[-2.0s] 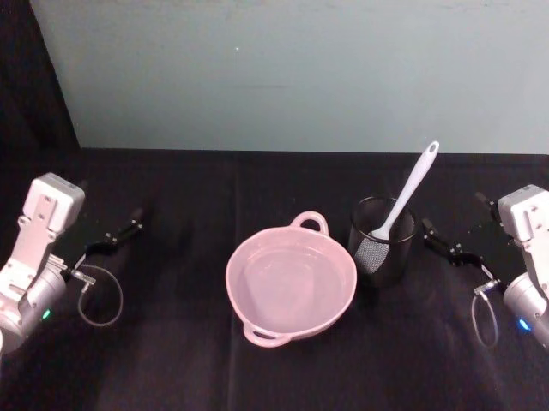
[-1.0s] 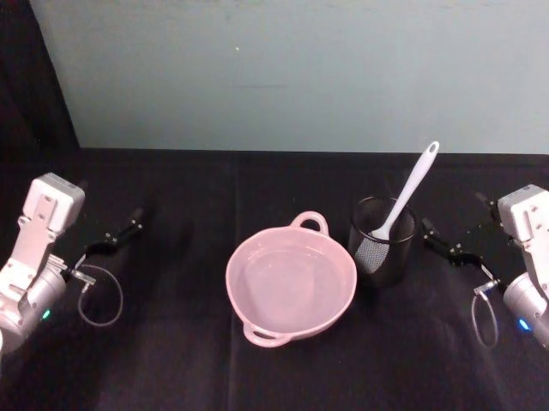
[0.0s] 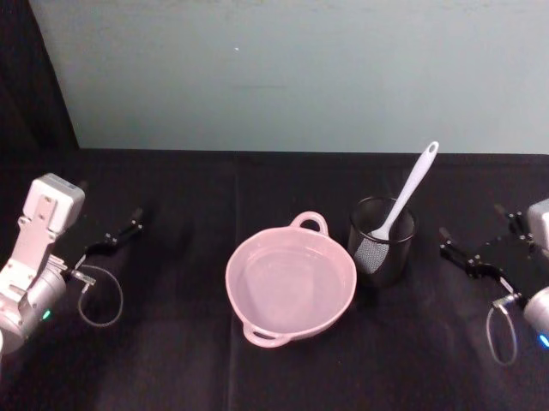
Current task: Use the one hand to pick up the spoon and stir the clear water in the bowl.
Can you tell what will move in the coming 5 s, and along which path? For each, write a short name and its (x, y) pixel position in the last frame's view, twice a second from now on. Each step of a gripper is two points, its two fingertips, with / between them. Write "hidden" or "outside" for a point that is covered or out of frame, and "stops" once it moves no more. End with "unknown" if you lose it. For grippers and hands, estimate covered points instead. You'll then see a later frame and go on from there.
white silicone spatula: (397, 210) (397, 210) (397, 210) (397, 210) (397, 210) (398, 197) (401, 164) (401, 148) (401, 146) (401, 146) (367, 171)
robot's right gripper: (444, 236)/(496, 213) (438, 209)/(484, 202) (415, 170)/(440, 184) (405, 159)/(423, 172) (411, 166)/(421, 171) (418, 161)/(422, 162) (411, 124)/(417, 121) (410, 104)/(416, 100) (410, 105)/(416, 101) (410, 106)/(416, 101) (359, 117)/(365, 113)

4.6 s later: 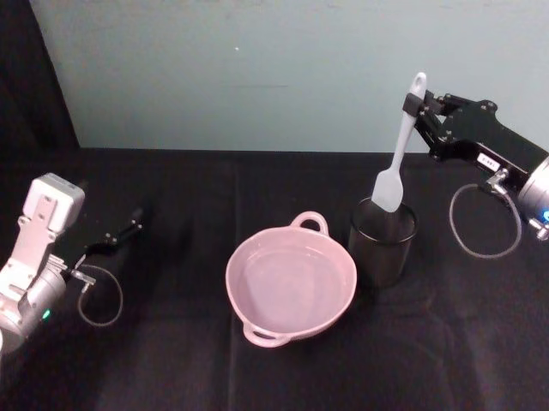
white silicone spatula: (401, 146) (358, 177) (316, 207) (274, 237) (310, 212) (308, 230) (272, 241) (290, 226) (314, 221) (280, 243) (271, 234)
robot's right gripper: (408, 105)/(415, 101) (346, 126)/(351, 122) (303, 191)/(308, 186) (274, 201)/(279, 196) (314, 173)/(319, 169) (308, 195)/(313, 190) (271, 204)/(276, 199) (289, 185)/(294, 181) (318, 182)/(323, 178) (277, 208)/(282, 203) (265, 197)/(270, 192)

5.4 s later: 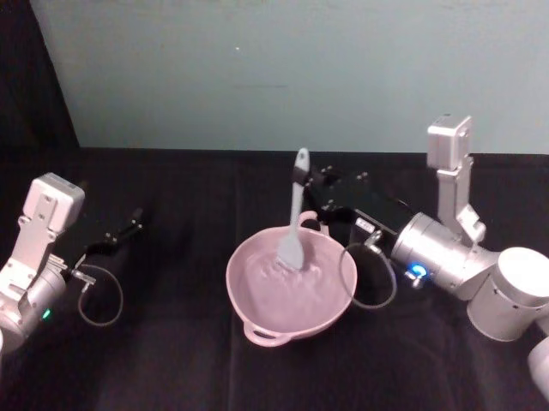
white silicone spatula: (295, 215) (316, 214) (287, 242) (276, 233) (300, 216) (306, 219) (276, 232) (277, 226) (305, 221) (298, 236) (260, 247)
robot's right gripper: (298, 176)/(303, 172) (317, 177)/(322, 173) (286, 206)/(291, 201) (267, 196)/(272, 192) (310, 173)/(316, 169) (308, 188)/(313, 183) (266, 206)/(272, 201) (278, 185)/(283, 181) (318, 175)/(323, 172) (298, 197)/(304, 192) (258, 208)/(263, 203)

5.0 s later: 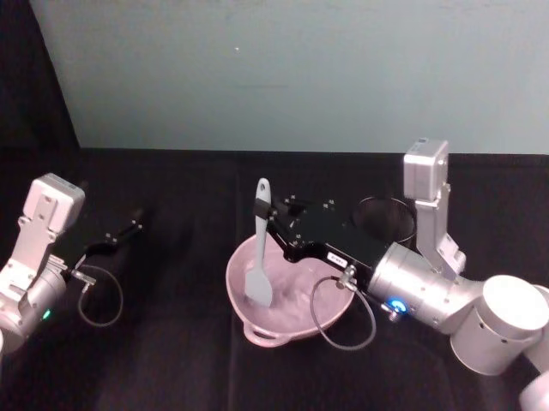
white silicone spatula: (260, 247) (281, 225) (306, 223) (292, 241) (286, 246) (303, 233) (312, 225) (286, 240) (268, 232) (297, 180) (351, 144)
robot's right gripper: (258, 208)/(263, 203) (278, 184)/(283, 180) (313, 174)/(319, 170) (291, 206)/(297, 201) (251, 213)/(257, 208) (272, 189)/(277, 185) (312, 176)/(317, 173) (279, 198)/(284, 193) (252, 190)/(258, 185) (291, 125)/(297, 120) (362, 81)/(369, 77)

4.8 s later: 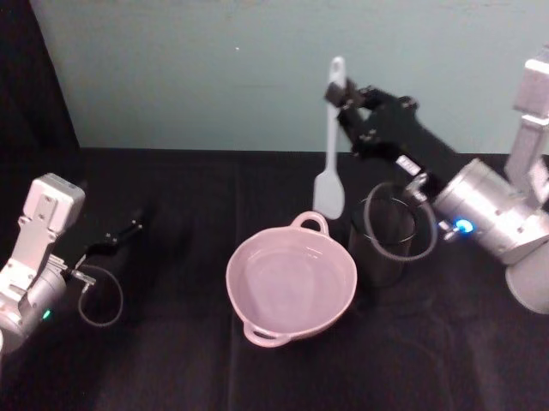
white silicone spatula: (332, 142) (379, 146) (397, 163) (395, 187) (394, 202) (391, 207) stops
robot's right gripper: (331, 94)/(337, 89) (393, 88)/(399, 85) (401, 113)/(407, 111) (407, 138)/(410, 137) (407, 151)/(410, 151) (404, 157)/(407, 157) (401, 160)/(406, 160) (398, 168)/(414, 170) (409, 186)/(446, 179) (445, 193)/(494, 169) (436, 203)/(485, 175)

